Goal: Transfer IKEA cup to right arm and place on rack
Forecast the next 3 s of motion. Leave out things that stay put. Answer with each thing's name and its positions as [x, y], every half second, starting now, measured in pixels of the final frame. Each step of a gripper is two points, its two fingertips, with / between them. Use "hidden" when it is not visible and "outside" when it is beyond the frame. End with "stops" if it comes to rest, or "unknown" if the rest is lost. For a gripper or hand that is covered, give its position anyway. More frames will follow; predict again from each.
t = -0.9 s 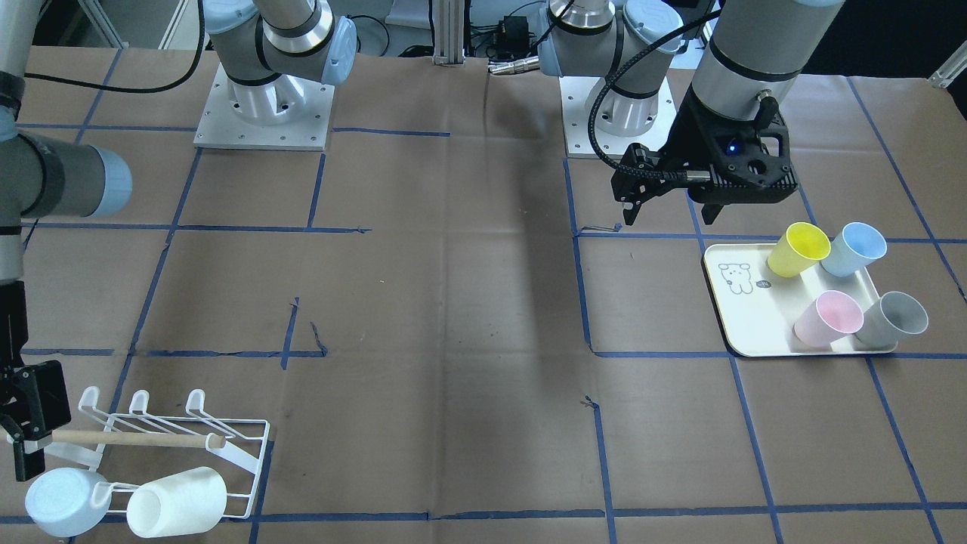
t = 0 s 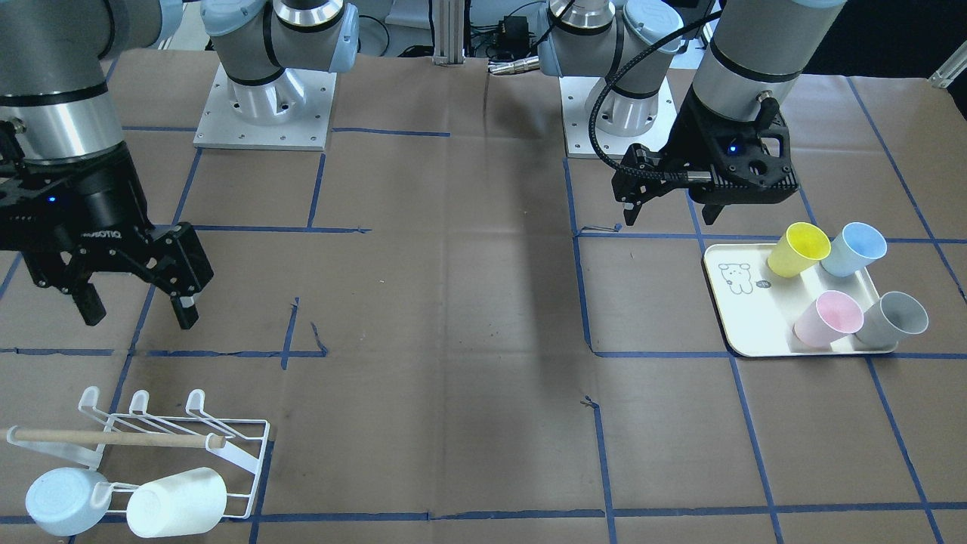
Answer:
robot's right gripper: [188, 328]/[103, 325] [251, 220]/[174, 218] [272, 189]/[197, 186] [282, 187]/[205, 184] stops

